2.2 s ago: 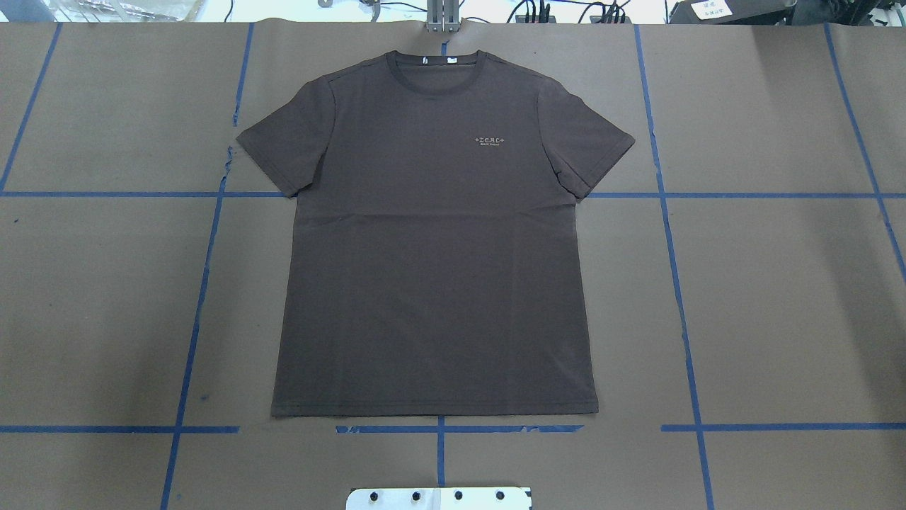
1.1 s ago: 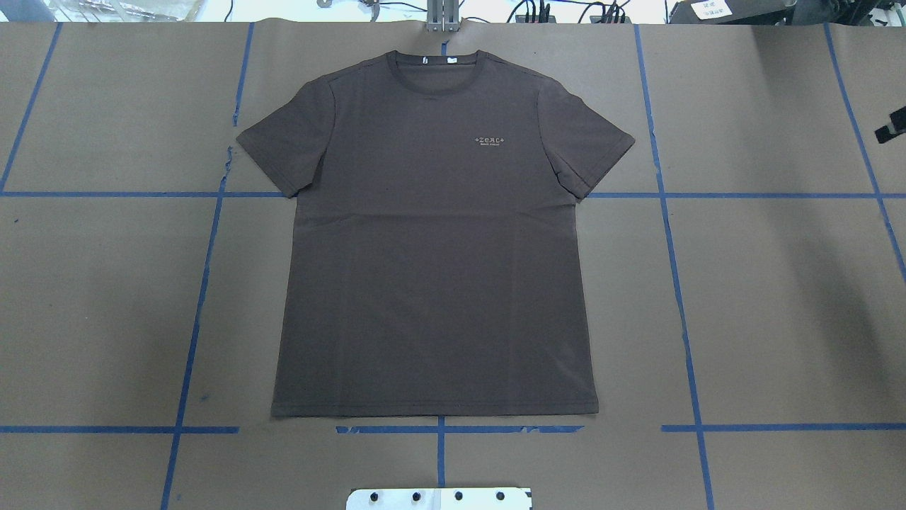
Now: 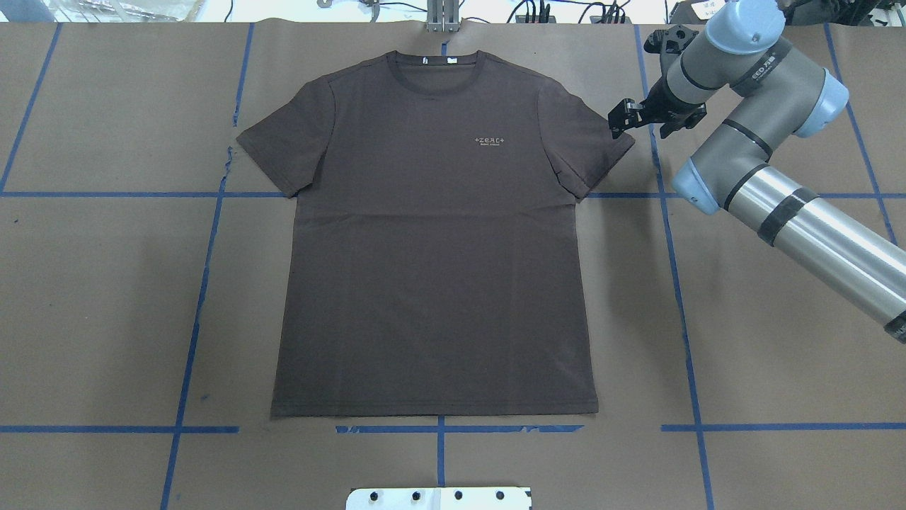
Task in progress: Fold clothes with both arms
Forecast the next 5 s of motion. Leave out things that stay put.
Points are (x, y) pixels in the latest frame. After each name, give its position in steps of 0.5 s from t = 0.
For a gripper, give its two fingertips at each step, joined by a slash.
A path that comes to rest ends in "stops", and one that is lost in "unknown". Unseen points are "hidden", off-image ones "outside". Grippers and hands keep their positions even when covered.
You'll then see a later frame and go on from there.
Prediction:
robot's left gripper: outside outside outside outside outside outside outside/(14, 56) (126, 84)/(178, 85) (207, 119)/(254, 113) (223, 134)/(269, 130) (226, 139)/(268, 136)
robot's right gripper: (615, 135)/(659, 135) (606, 143)/(648, 142) (610, 142)/(631, 142) (606, 131)/(607, 131) (532, 111)/(533, 111) (498, 119)/(501, 119) (484, 117)/(517, 120) (553, 110)/(602, 120) (608, 108)/(657, 118) (603, 110)/(651, 119) (599, 113)/(648, 122)

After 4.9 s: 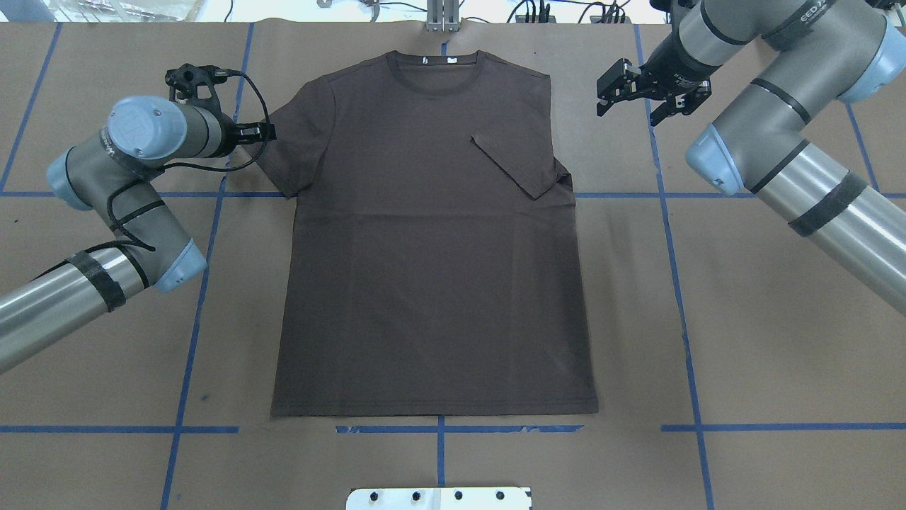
robot's left gripper: (225, 139)/(268, 135) (235, 139)/(262, 136) (256, 133)/(258, 133) (302, 108)/(303, 108) (378, 121)/(379, 121) (379, 125)/(409, 115) (339, 164)/(388, 154) (266, 194)/(323, 189) stops
robot's right gripper: (600, 113)/(648, 122) (598, 116)/(647, 124) (599, 117)/(648, 126) (602, 119)/(651, 127) (609, 121)/(658, 130) (613, 129)/(661, 137) (605, 181)/(654, 189) (573, 295)/(625, 306) (561, 370)/(613, 382) (560, 393)/(611, 403) (568, 403)/(600, 409)

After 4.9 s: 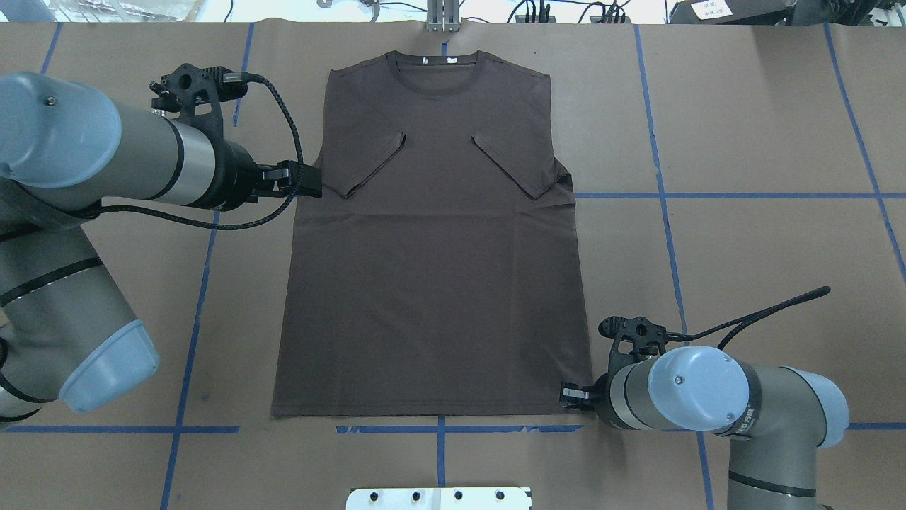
dark brown T-shirt: (436, 244) (436, 244) (436, 243) (435, 242) (435, 242) (435, 242) (435, 242) (434, 268) (433, 298) (432, 326) (431, 292)
robot's left gripper: (260, 194)/(318, 189) (259, 193)/(317, 188) (240, 225)/(297, 215) (263, 353)/(317, 331) (261, 406)/(311, 382) (260, 407)/(305, 386) (266, 405)/(298, 390) (282, 398)/(283, 397) (265, 411)/(266, 410) (256, 500)/(258, 500) (259, 467)/(260, 467)
robot's right gripper: (565, 401)/(603, 408) (581, 407)/(582, 407) (574, 399)/(575, 400) (563, 392)/(565, 392) (563, 384)/(565, 384) (562, 383)/(563, 384) (563, 382)/(564, 383) (564, 381)/(566, 381) (579, 400)/(580, 400) (624, 465)/(626, 466) (618, 406)/(619, 406)

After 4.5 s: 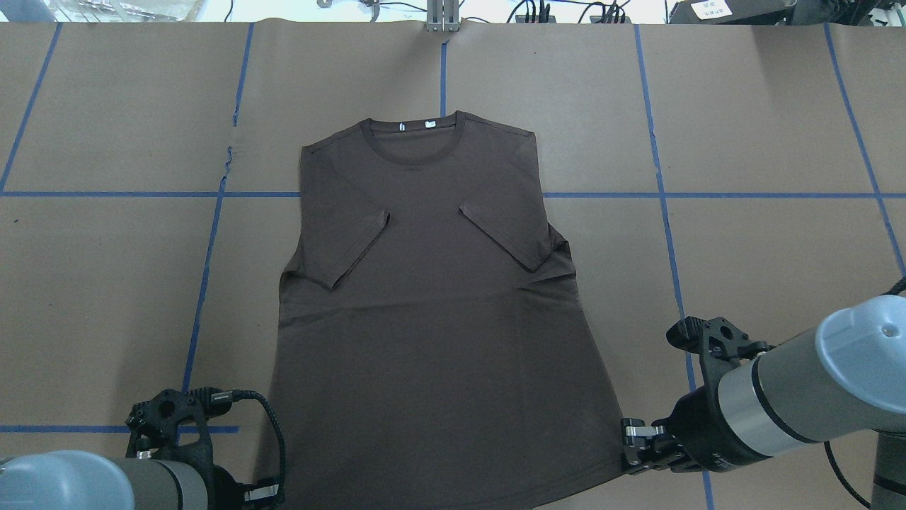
dark brown T-shirt: (432, 327) (431, 294) (429, 260) (426, 235) (426, 224) (426, 222) (426, 224) (426, 224) (426, 224) (426, 224) (452, 242)
robot's left gripper: (257, 498)/(258, 497) (259, 474)/(260, 474) (245, 319)/(246, 319) (261, 216)/(262, 216) (264, 160)/(265, 159) (280, 146)/(281, 146) (275, 148)/(297, 140) (265, 144)/(315, 125) (268, 142)/(320, 122) stops
robot's right gripper: (622, 463)/(624, 464) (619, 413)/(621, 414) (595, 257)/(596, 258) (576, 165)/(578, 165) (568, 140)/(569, 141) (556, 131)/(557, 131) (545, 133)/(560, 138) (541, 192)/(586, 206) (546, 261)/(590, 271) (558, 272)/(569, 275) (591, 308)/(592, 308)

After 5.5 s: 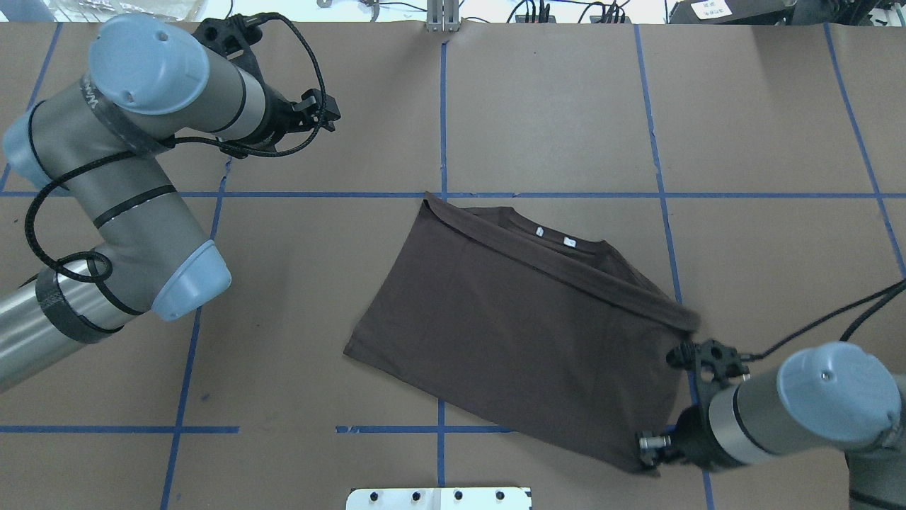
dark brown T-shirt: (528, 330) (537, 365) (540, 370) (541, 371) (543, 371) (544, 370) (544, 369) (515, 345) (464, 302) (439, 263) (434, 256)
robot's left gripper: (276, 147)/(330, 126) (288, 175)/(341, 155) (345, 320)/(393, 292) (360, 391)/(401, 364) (354, 381)/(390, 358) (361, 372)/(382, 358) (370, 361)/(371, 361) (352, 317)/(352, 317) (321, 213)/(321, 213) (350, 133)/(351, 133) (331, 100)/(354, 93)
robot's right gripper: (643, 454)/(644, 454) outside (581, 387)/(636, 403) (577, 329)/(630, 351) (574, 322)/(626, 343) (574, 320)/(627, 342) (576, 318)/(628, 340) (577, 315)/(629, 337) (579, 311)/(631, 334) (579, 304)/(631, 328) (578, 299)/(629, 323)

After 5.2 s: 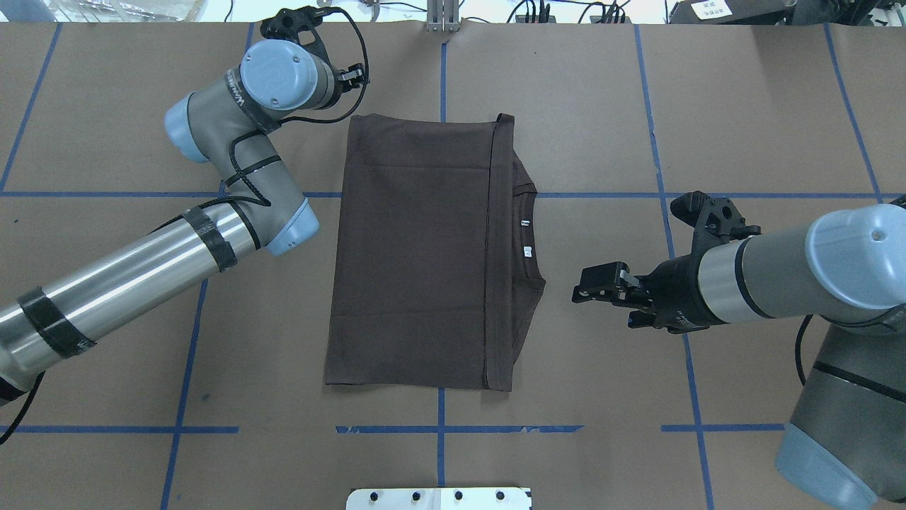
robot's left gripper: (320, 95)/(353, 84) (291, 104)/(342, 92) (259, 127)/(316, 114) (248, 140)/(307, 127) (248, 142)/(307, 128) (249, 144)/(308, 130) (250, 145)/(309, 131) (250, 146)/(309, 132) (251, 146)/(311, 132) (254, 150)/(313, 135) (276, 246)/(330, 225)
robot's right gripper: (576, 296)/(627, 319) (566, 291)/(619, 306) (517, 284)/(572, 291) (479, 320)/(534, 324) (477, 345)/(531, 348) (482, 356)/(536, 359) (489, 359)/(543, 362) (502, 359)/(556, 362) (534, 357)/(589, 360) (560, 341)/(618, 342) (523, 314)/(584, 315)

